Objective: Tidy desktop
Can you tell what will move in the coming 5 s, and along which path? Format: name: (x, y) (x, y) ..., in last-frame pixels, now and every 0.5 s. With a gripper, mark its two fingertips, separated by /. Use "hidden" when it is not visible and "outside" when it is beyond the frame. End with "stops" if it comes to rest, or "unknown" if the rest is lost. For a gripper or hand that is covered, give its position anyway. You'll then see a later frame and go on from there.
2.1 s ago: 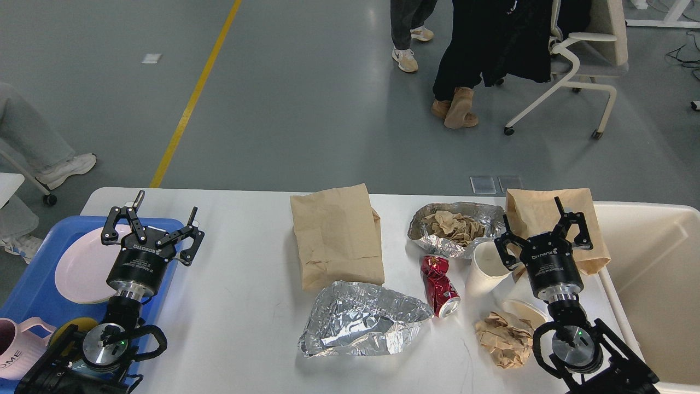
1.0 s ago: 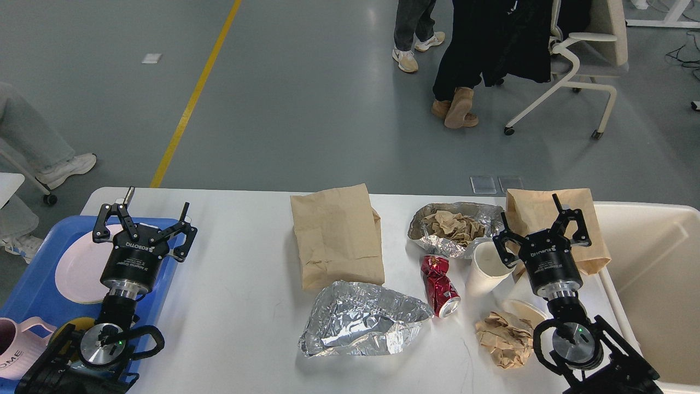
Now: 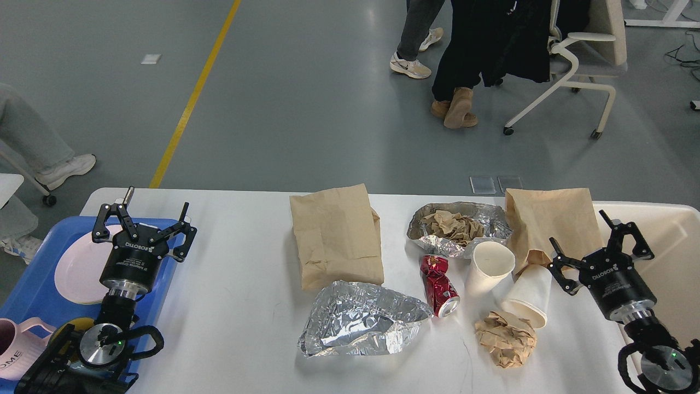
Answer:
robot's right gripper: (601, 206)/(555, 231) (594, 213)/(550, 238) (622, 184)/(575, 211) (631, 120)/(614, 164) (574, 145)/(622, 158) (556, 197)/(626, 191) (528, 192)/(602, 184) (407, 193)/(464, 187) (322, 235)/(366, 233) (347, 242)/(386, 245) (346, 241)/(384, 248)

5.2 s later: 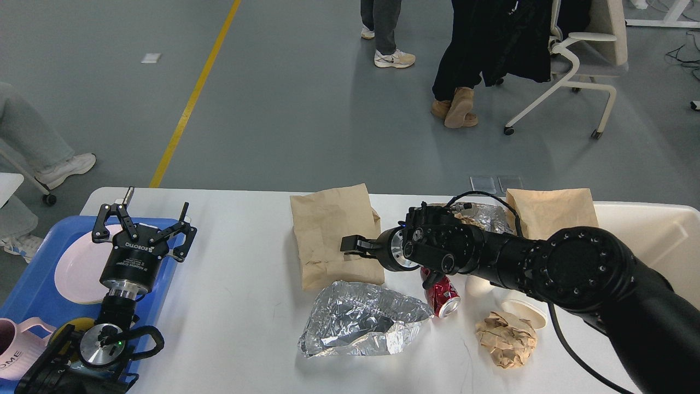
large brown paper bag: (338, 238) (341, 239) (342, 240) (345, 239) (348, 224) (429, 198) (541, 190) (628, 197) hidden (676, 323) (672, 340)
robot's right gripper: (346, 249)/(383, 258) (359, 262)/(380, 269) (379, 267)/(379, 267) (381, 258)/(381, 258) (392, 229)/(392, 229) (445, 165)/(445, 165) (563, 147)/(563, 147) outside outside outside (677, 346)/(677, 346)

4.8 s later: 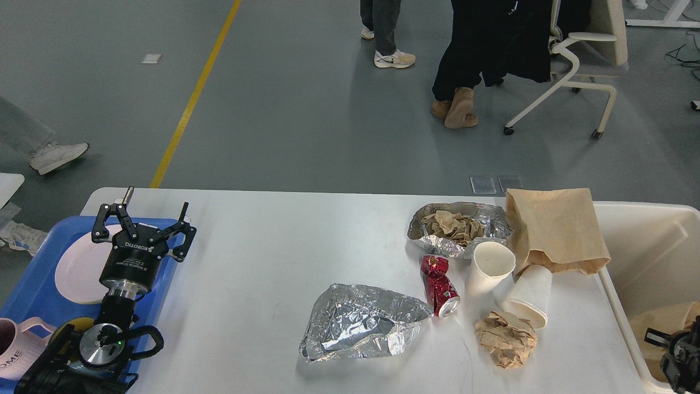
brown paper bag: (556, 230) (556, 230) (556, 230) (556, 230) (556, 230) (556, 230) (556, 230) (555, 230) (549, 229) (541, 223) (541, 223)
robot's right gripper: (687, 343)/(687, 343) (654, 346)/(684, 358) (655, 321)/outside (688, 271)/outside (620, 199)/(692, 182) (585, 210)/(666, 203) (579, 158)/(645, 150) (574, 198)/(624, 195) (547, 238)/(588, 243) (556, 216)/(595, 223) (550, 232)/(587, 239)

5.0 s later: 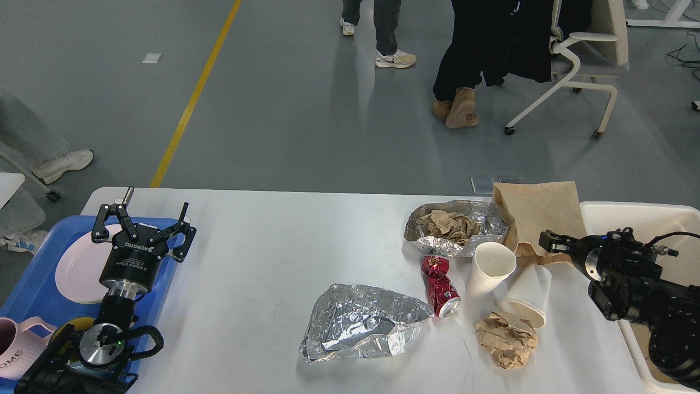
brown paper bag: (541, 223) (542, 223) (546, 223) (556, 224) (652, 211) (661, 258) (695, 268) (685, 311) (669, 328) (663, 327) (643, 306)
robot's right gripper: (550, 232)/(587, 239) (564, 241)/(564, 241) (573, 245)/(573, 245) (608, 234)/(608, 234) (692, 209)/(692, 209) outside outside outside (699, 347)/(699, 347) (671, 353)/(695, 365) (674, 336)/outside

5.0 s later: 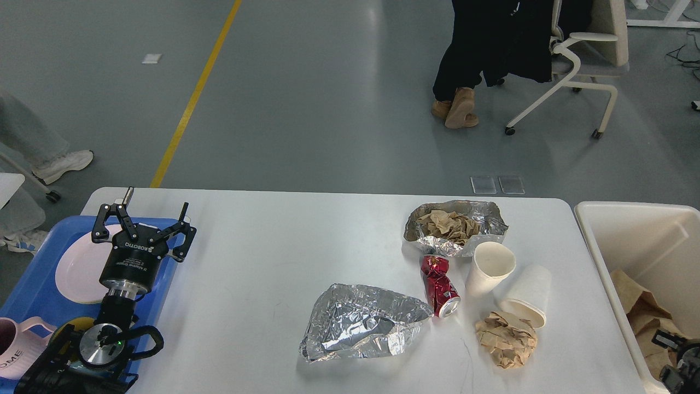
brown paper bag: (643, 306) (636, 288) (633, 280) (633, 280) (633, 280) (633, 280) (633, 280) hidden hidden hidden (633, 280)
robot's right gripper: (673, 336)/outside outside (644, 206)/outside (591, 191)/(671, 181) (568, 198)/(644, 189) (490, 157)/(546, 152) (426, 216)/(468, 208) (413, 235)/(450, 223) (441, 207)/(481, 212) (457, 204)/(494, 222) (501, 196)/(552, 198)

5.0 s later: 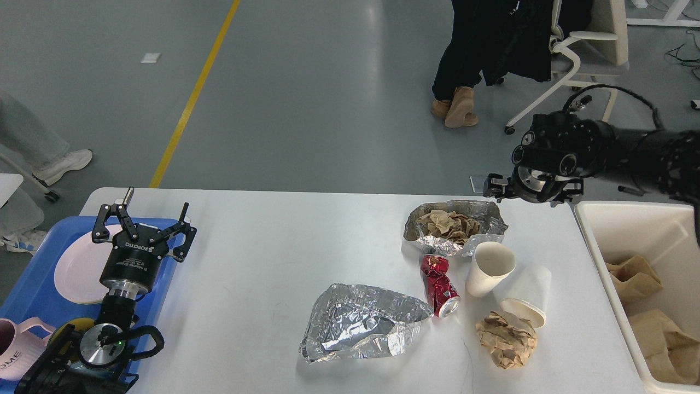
white paper cup: (489, 268) (489, 268) (489, 268) (489, 268) (489, 268) (493, 266) (495, 265) (539, 247) (585, 228) (661, 207) (697, 284)
robot's right gripper: (500, 196)/(550, 199) (554, 187)/(622, 173) (594, 201)/(670, 189) (523, 246)/(575, 247) (497, 262)/(542, 266) (508, 265)/(513, 266) (504, 268)/(504, 268) (522, 253)/(522, 253) (596, 227)/(596, 227) (681, 212)/(681, 212) outside

